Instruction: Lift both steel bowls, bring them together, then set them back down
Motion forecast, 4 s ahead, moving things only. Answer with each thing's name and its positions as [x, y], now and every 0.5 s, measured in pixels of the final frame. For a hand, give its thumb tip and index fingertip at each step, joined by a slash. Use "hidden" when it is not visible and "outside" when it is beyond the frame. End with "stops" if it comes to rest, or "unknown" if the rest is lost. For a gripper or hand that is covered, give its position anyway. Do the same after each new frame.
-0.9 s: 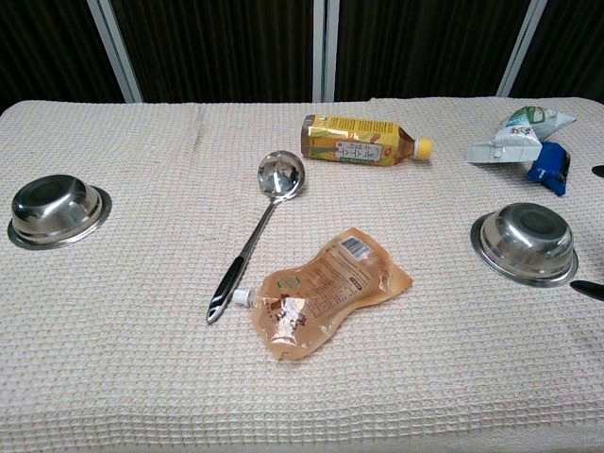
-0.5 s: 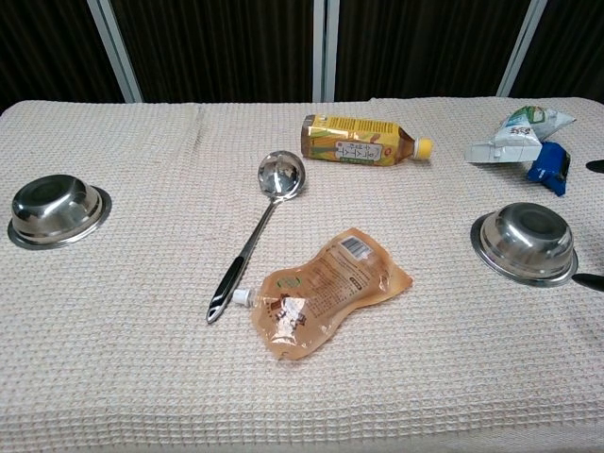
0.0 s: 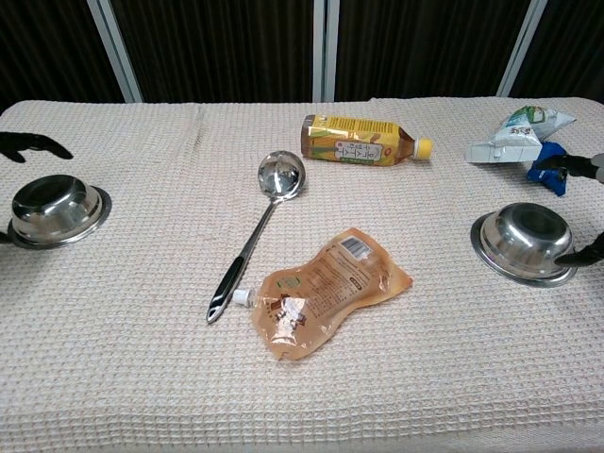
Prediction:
steel bowl: [59, 211] [60, 216] [63, 220] [64, 82] [120, 40] [165, 34] [174, 22] [62, 56] [24, 194]
steel bowl: [525, 243] [525, 243] [522, 241] [502, 152] [347, 79] [212, 36] [225, 19] [324, 64] [497, 180]
left robot hand: [11, 240]/[72, 157] [40, 240]/[92, 174] [55, 243]/[96, 189] [69, 110]/[69, 129] [131, 51]/[125, 93] [176, 29]/[176, 93] [187, 15]/[187, 78] [67, 90]/[55, 124] [5, 223]/[52, 160]
right robot hand: [555, 261]/[535, 167] [522, 268]/[500, 182] [503, 263]/[490, 202] [478, 163]/[485, 108] [344, 48]/[339, 40] [234, 0]/[212, 9] [253, 0]/[226, 0] [319, 36]/[312, 13] [474, 202]/[469, 137]

